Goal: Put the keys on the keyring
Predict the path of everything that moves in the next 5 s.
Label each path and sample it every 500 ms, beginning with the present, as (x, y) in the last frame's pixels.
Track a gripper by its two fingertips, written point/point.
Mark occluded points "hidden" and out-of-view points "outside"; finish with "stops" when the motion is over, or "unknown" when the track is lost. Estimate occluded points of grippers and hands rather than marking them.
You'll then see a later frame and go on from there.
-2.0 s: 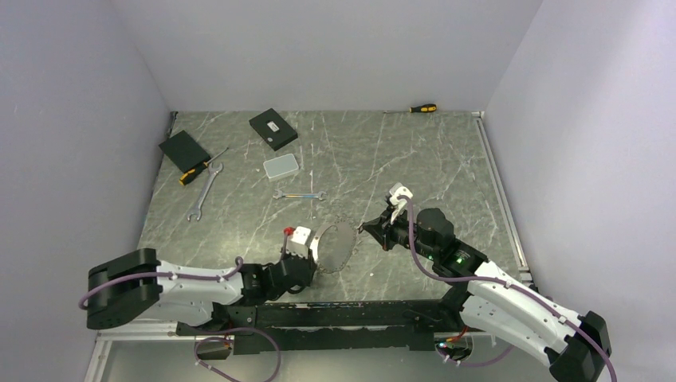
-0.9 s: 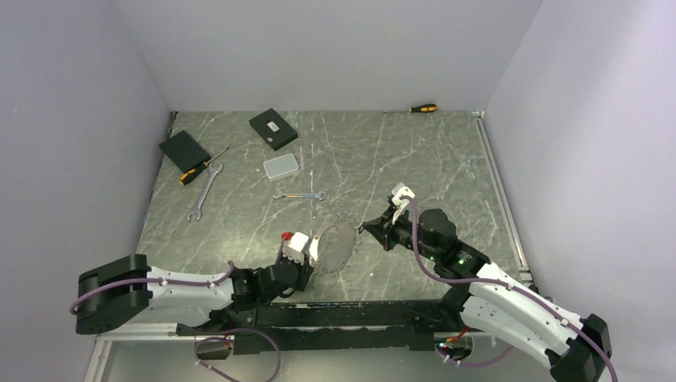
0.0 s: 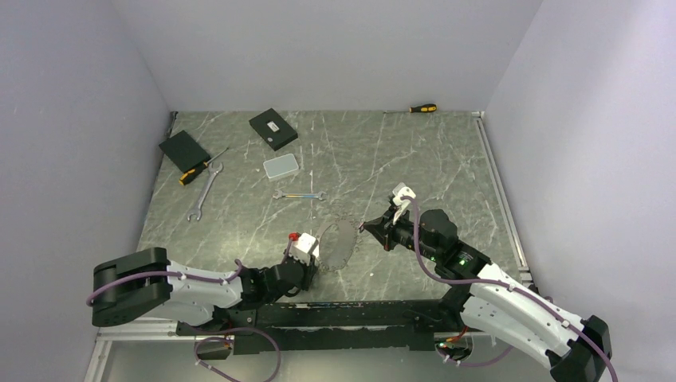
metal disc keyring with small rings: (336, 245) (337, 245) (338, 245) (338, 245) (338, 245) (336, 247) (330, 263) (330, 273) stops
small key with black tag: (362, 228) (362, 228) (362, 229) (363, 231) (363, 231) (361, 231) (354, 232) (348, 241) (346, 253) (345, 256) (341, 261)
robot's left gripper: (313, 264)/(317, 267) (311, 265)/(318, 269) (319, 263)/(324, 266) (316, 263)/(320, 266) (318, 263)/(321, 264) (317, 265)/(317, 265) (321, 257)/(321, 257) (327, 261)/(327, 261) stops
robot's right gripper: (364, 224)/(364, 224) (364, 224)/(364, 224) (365, 225)/(365, 225) (366, 227)/(366, 227) (366, 227)/(366, 227) (366, 227)/(366, 227) (357, 229)/(357, 228) (350, 237)/(350, 237) (349, 250)/(349, 250) (347, 254)/(347, 254) (342, 260)/(342, 260)

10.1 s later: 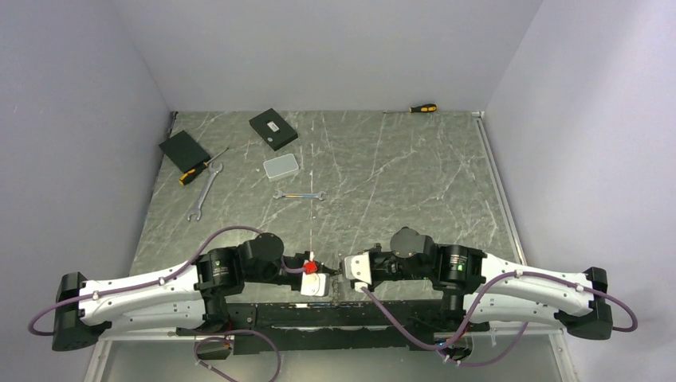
metal disc keyring with small rings: (338, 286) (337, 287) (337, 287) (337, 286) (328, 282) (303, 266) (290, 255) stops
small key with black tag: (341, 266) (341, 268) (337, 268) (333, 266) (325, 256) (320, 262) (318, 265) (317, 267) (316, 268) (318, 268) (323, 269)
robot's left gripper: (336, 273)/(336, 273) (335, 273)/(335, 273) (333, 272)/(333, 272) (334, 271)/(334, 271) (328, 269)/(328, 269) (307, 262)/(307, 262) (293, 240)/(293, 240) (285, 236)/(285, 236) stops
robot's right gripper: (340, 263)/(340, 263) (338, 265)/(338, 264) (334, 263)/(334, 263) (328, 259)/(328, 259) (335, 254)/(335, 254) (341, 241)/(350, 229) (325, 239)/(334, 235) (309, 265)/(321, 263) (313, 259)/(323, 259) (320, 260)/(324, 259) (331, 261)/(331, 261)

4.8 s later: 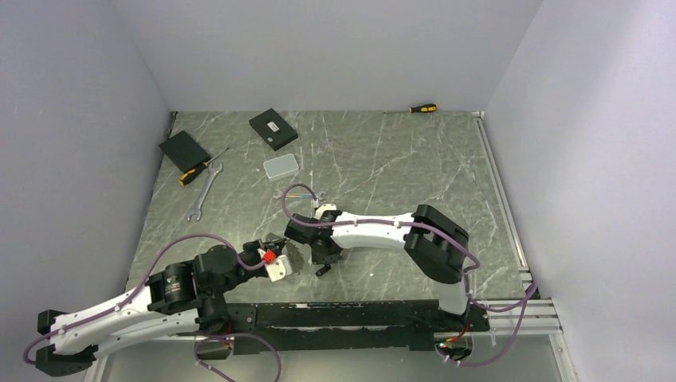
metal disc keyring with small rings: (285, 252) (288, 254) (311, 269) (331, 277) (327, 276) (327, 271) (328, 269) (330, 268) (331, 270) (332, 274) (334, 284)
small key with black tag: (323, 269) hidden (341, 245) (337, 249) (337, 254) (337, 254) (336, 253) (334, 252) (332, 253) (332, 256) (336, 266)
robot's left gripper: (286, 240)/(286, 240) (288, 244)/(288, 244) (306, 256)/(306, 256) (324, 262)/(324, 262) (327, 257)/(327, 257) (327, 253)/(327, 253) (326, 250)/(326, 250) (327, 249)/(327, 249) (328, 250)/(328, 250) (330, 256)/(330, 256) (332, 265)/(332, 265)
robot's right gripper: (327, 261)/(327, 261) (335, 250)/(335, 250) (340, 237)/(340, 237) (336, 239)/(336, 239) (334, 247)/(334, 247) (335, 247)/(335, 247) (334, 246)/(334, 246) (332, 246)/(332, 246) (332, 247)/(332, 247) (331, 251)/(331, 251) (331, 259)/(331, 258)

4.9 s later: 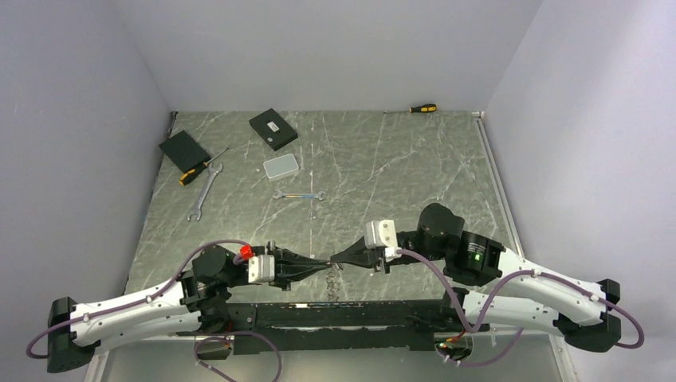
metal disc keyring with small rings: (334, 283) (332, 290) (331, 295) (330, 296) (326, 293) (324, 291) (323, 288) (325, 284) (328, 281) stops
small key with black tag: (336, 265) (337, 272) (338, 276) (338, 276) (331, 273) (327, 271) (325, 266) (328, 258) (329, 255) (328, 253) (327, 250)
robot's left gripper: (332, 264)/(332, 264) (333, 272)/(333, 272) (333, 278)/(333, 278) (331, 279)/(331, 279) (326, 276)/(326, 276) (324, 271)/(324, 271) (322, 269)/(322, 269) (322, 264)/(322, 264) stops
robot's right gripper: (331, 258)/(331, 258) (329, 265)/(329, 265) (328, 268)/(328, 268) (324, 269)/(324, 269) (321, 266)/(320, 263) (322, 260)/(322, 252) (328, 250)/(328, 242) (338, 269)/(337, 264) (328, 274)/(327, 268) (327, 264)/(327, 257) (327, 263)/(327, 255)

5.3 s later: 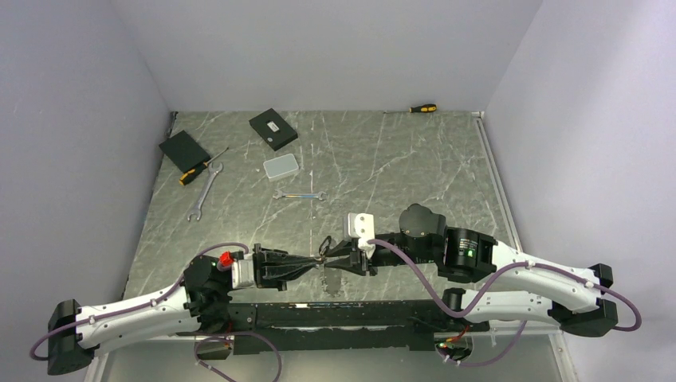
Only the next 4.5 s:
robot's left gripper: (324, 260)/(324, 260) (323, 259)/(323, 259) (321, 258)/(321, 258) (322, 259)/(322, 259) (324, 258)/(324, 258) (324, 259)/(324, 259) (323, 259)/(323, 259) (321, 256)/(322, 260) (316, 258)/(317, 263) (312, 248)/(314, 259)

